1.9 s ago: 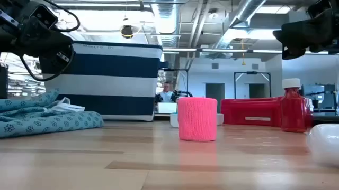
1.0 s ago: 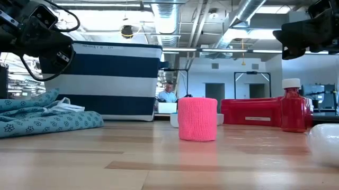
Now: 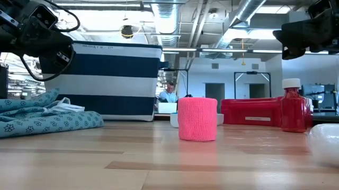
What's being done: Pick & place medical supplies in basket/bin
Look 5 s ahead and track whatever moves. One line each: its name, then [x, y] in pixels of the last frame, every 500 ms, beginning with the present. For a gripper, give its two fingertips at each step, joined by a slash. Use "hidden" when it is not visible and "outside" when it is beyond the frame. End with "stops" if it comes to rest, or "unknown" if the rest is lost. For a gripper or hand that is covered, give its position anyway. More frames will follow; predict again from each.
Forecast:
robot's left gripper: [71, 43]/[71, 43] [71, 43]/[71, 43] [79, 48]/[79, 48] [82, 39]/[81, 39] [90, 19]/[86, 14] [94, 32]/[91, 27] [94, 36]/[92, 30] [95, 42]/[94, 37] [95, 45]/[94, 40] stops
robot's right gripper: [281, 29]/[273, 34] [281, 29]/[273, 34] [281, 29]/[273, 34] [280, 25]/[273, 29] [273, 21]/[269, 25] [272, 21]/[267, 27] [274, 41]/[265, 50] [280, 60]/[268, 67] [283, 80]/[270, 84] [286, 97]/[273, 99] [277, 90]/[272, 91]

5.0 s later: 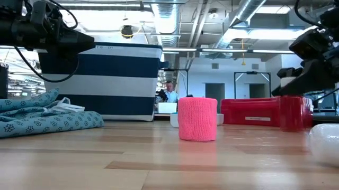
red bottle with white cap: [291, 105] [262, 13] hidden hidden hidden hidden hidden hidden hidden hidden hidden
robot's left gripper: [96, 45]/[94, 41] [96, 45]/[96, 41] [96, 43]/[96, 39] [95, 51]/[95, 47] [92, 67]/[92, 63] [92, 37]/[89, 30] outside outside [198, 12]/outside [201, 88]/[201, 89] [195, 100]/[195, 101]
robot's right gripper: [277, 90]/[272, 91] outside/[259, 1] outside [131, 31]/[135, 32] [119, 43]/[125, 42] outside outside outside/[228, 2] outside outside outside

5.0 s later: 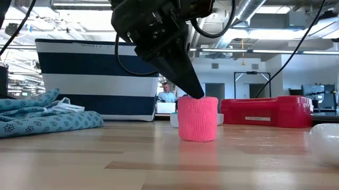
pink bandage roll: [198, 119] [198, 119] [199, 119] [199, 119] [194, 97] [184, 44] [176, 1] hidden hidden hidden hidden
robot's left gripper: [195, 100]/[195, 101] [203, 89]/[204, 89] [203, 92]/[199, 92] [208, 87]/[205, 89] [198, 105]/[195, 110] [196, 100]/[196, 100] outside [129, 39]/[130, 40] [124, 75]/[126, 76] [131, 55]/[135, 56] [133, 21]/[137, 20]
robot's right gripper: outside outside outside outside outside outside outside [260, 0]/[258, 4] [262, 0]/[260, 4] outside/[259, 3] outside/[281, 2]

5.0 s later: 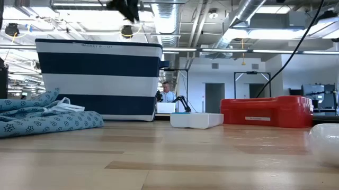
beige bandage roll: hidden hidden hidden hidden hidden hidden hidden [249, 32] [164, 10] [137, 26] [130, 35]
robot's left gripper: [133, 21]/[137, 20] outside outside outside outside outside outside outside outside outside outside
robot's right gripper: outside/[281, 2] outside outside outside outside outside outside [227, 30]/[229, 31] [161, 16]/[165, 14] [131, 42]/[135, 43] [127, 42]/[133, 42]

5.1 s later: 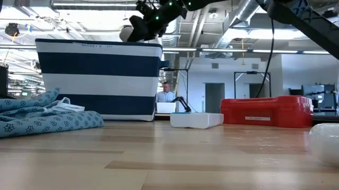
robot's right gripper: [129, 40]/[134, 41] [134, 52]/[139, 52] [134, 43]/[139, 44] [144, 17]/[149, 20] outside outside outside/[329, 89] outside outside outside outside

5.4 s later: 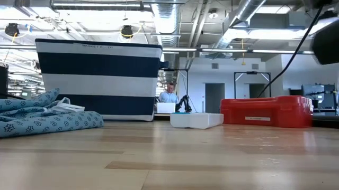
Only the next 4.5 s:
plastic-wrapped white gauze roll: hidden hidden [162, 33] [161, 16] [148, 41] hidden hidden hidden hidden hidden
robot's right gripper: outside outside [166, 41]/[167, 40] [144, 10]/[146, 11] [135, 40]/[138, 41] [132, 33]/[138, 35] outside outside outside outside

